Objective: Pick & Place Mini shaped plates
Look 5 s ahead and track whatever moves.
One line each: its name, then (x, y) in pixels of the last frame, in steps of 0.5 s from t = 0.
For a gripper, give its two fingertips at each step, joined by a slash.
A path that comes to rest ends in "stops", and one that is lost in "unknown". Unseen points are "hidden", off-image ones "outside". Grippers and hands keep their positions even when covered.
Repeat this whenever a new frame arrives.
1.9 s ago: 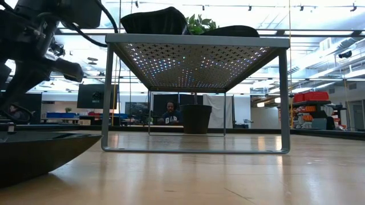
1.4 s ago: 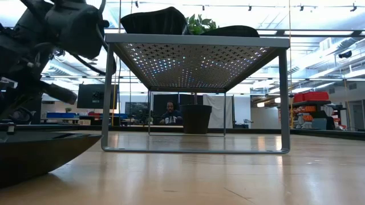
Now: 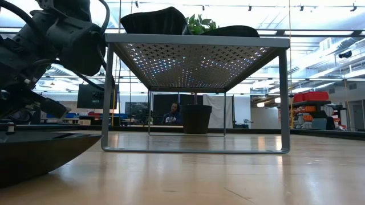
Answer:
robot's left gripper: outside outside outside outside (32, 71)/(31, 71) (110, 42)/(110, 42) (139, 40)/(139, 40) (152, 39)/(152, 39) (159, 41)/(160, 41) (170, 34)/(170, 34) (174, 43)/(174, 43)

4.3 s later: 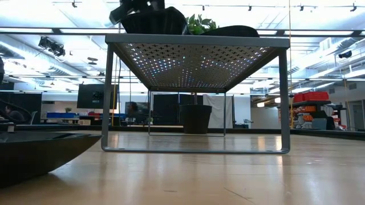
robot's left gripper: (166, 33)/(167, 33) (173, 41)/(173, 41) (165, 50)/(165, 50) (169, 61)/(169, 61) (170, 63)/(170, 63) (170, 62)/(170, 62) (168, 63)/(168, 63) (166, 64)/(169, 63) (170, 62)/(176, 58) (163, 48)/(171, 43) (129, 39)/(136, 33)

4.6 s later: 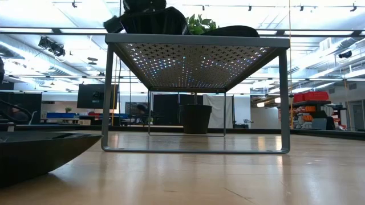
robot's left gripper: (162, 45)/(170, 40) (118, 36)/(123, 29) (50, 9)/outside outside outside outside outside outside outside outside outside

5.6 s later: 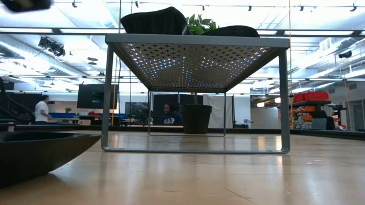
black shell-shaped plate: (26, 2) hidden hidden hidden (152, 4) (149, 14) (151, 20) stops
robot's left gripper: outside outside outside outside (153, 10)/(152, 9) (156, 25)/(155, 24) (157, 26)/(154, 23) (159, 25)/(152, 18) outside outside outside

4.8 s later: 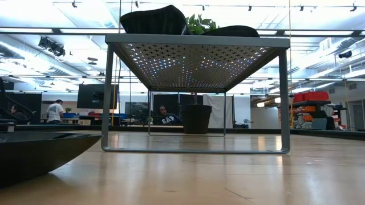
black leaf-shaped plate: (30, 155) (30, 155) (30, 155) (30, 155) (30, 155) (30, 155) (27, 154) (24, 152) (23, 137) (30, 86) hidden
robot's left gripper: outside outside outside outside (3, 110)/outside outside outside outside outside (2, 70)/(2, 70) outside

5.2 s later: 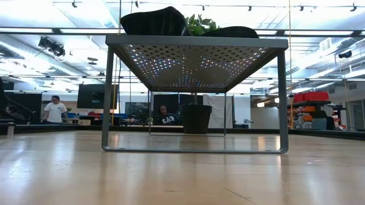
black leaf-shaped plate: hidden (148, 0) (178, 0) (181, 8) (201, 10) (221, 13) (224, 17) (229, 28) (229, 32) stops
robot's left gripper: outside outside outside outside outside (223, 26)/(223, 25) (223, 34)/(223, 33) (223, 36)/(223, 33) (223, 37)/(223, 28) (222, 25)/(222, 13) (204, 7)/outside

